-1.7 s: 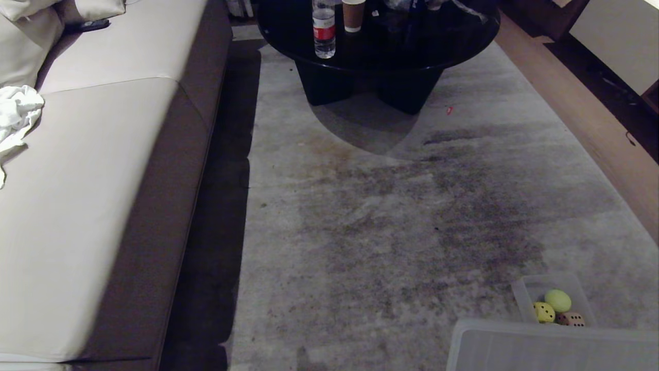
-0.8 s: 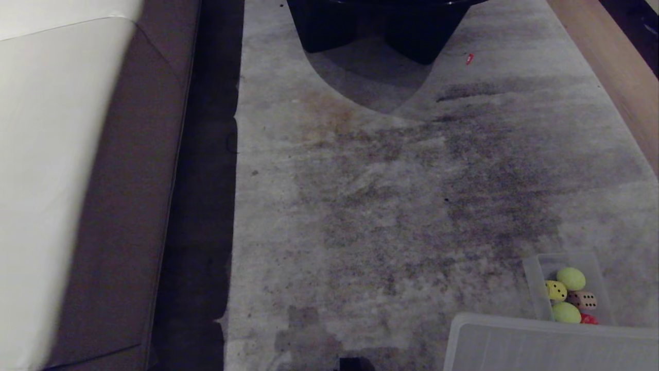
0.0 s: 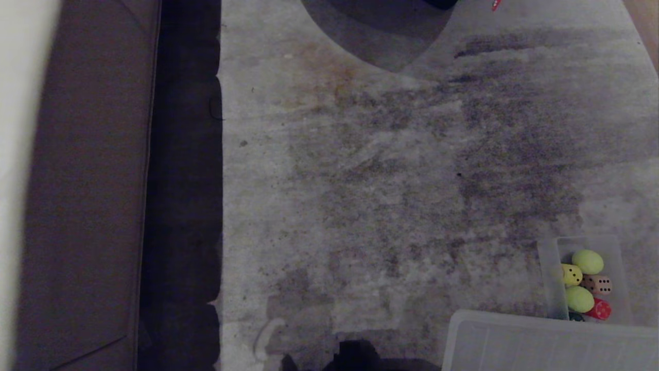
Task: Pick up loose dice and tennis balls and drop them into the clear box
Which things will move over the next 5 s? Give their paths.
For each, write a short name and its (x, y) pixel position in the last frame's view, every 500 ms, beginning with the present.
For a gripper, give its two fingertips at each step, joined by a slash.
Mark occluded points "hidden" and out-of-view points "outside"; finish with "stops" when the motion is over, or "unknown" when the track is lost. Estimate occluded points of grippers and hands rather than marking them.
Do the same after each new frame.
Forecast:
translucent plastic lid: (555, 345) (554, 347) (563, 325) (583, 265) (586, 223) (606, 224) (617, 222) (622, 210) (618, 232) (615, 256) (615, 273)
robot's right gripper: outside outside outside outside outside outside outside outside outside (651, 322)/(651, 323) (640, 339)/(640, 340)

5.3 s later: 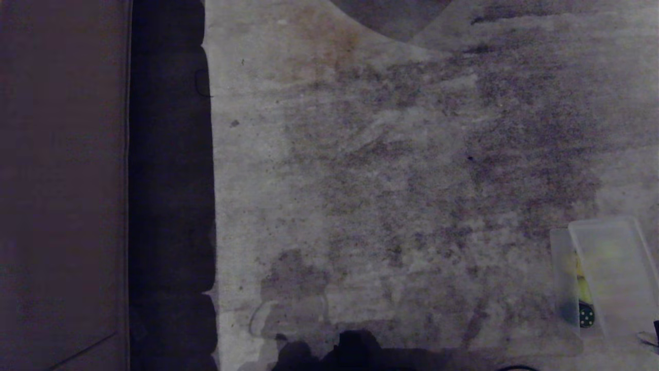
robot's right gripper: (640, 342)/(641, 343) (634, 349)/(635, 350) (626, 350)/(626, 351) (626, 342)/(626, 343) (618, 334)/(627, 357) (625, 321)/(637, 359) (639, 323)/(648, 344) (652, 309)/(652, 309) (613, 354)/(614, 355) outside outside

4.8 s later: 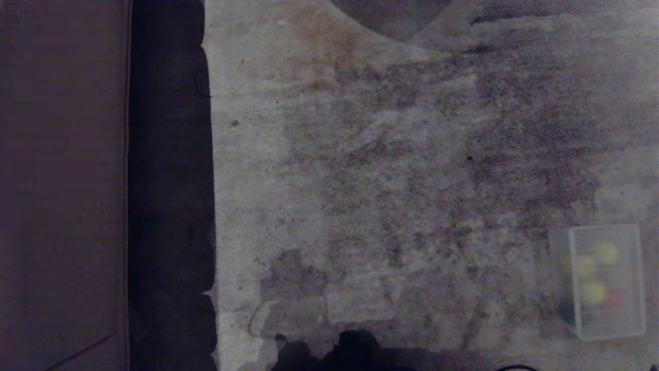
translucent plastic lid: (608, 281) (608, 281) (608, 281) (608, 281) (606, 282) (595, 290) (586, 299) (577, 309) (570, 320) (564, 327) (558, 334)

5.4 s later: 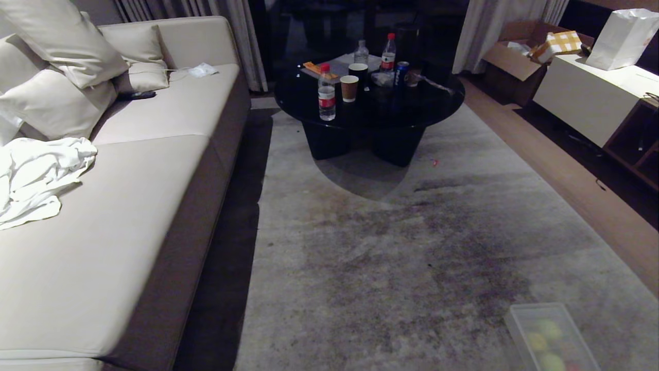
translucent plastic lid: (554, 340) (548, 346) (545, 351) (544, 351) (542, 349) (539, 345) (537, 342) stops

